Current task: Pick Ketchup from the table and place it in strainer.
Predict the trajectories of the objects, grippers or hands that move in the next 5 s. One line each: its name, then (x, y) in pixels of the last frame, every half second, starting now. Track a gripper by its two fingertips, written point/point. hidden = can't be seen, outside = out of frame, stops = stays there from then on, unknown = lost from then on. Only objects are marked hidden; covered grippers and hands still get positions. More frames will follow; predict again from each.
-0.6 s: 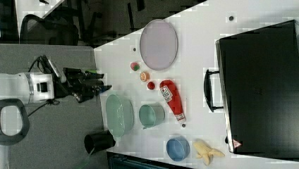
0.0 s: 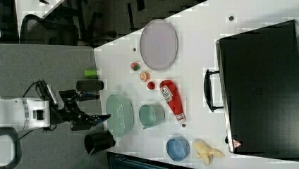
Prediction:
red ketchup bottle: (172, 99) (172, 99) (172, 99) (172, 99) (163, 97) (151, 95) (138, 93) (124, 100) (110, 110) (100, 118) (112, 117)
black robot gripper: (100, 97)/(111, 115) (133, 97)/(140, 104) (158, 96)/(161, 97) (167, 93)/(171, 94) (162, 92)/(166, 93) (153, 91)/(157, 91) (144, 90)/(148, 90) (130, 98)/(134, 98) (116, 109)/(119, 109) (104, 117)/(108, 118) (106, 113)/(113, 117)

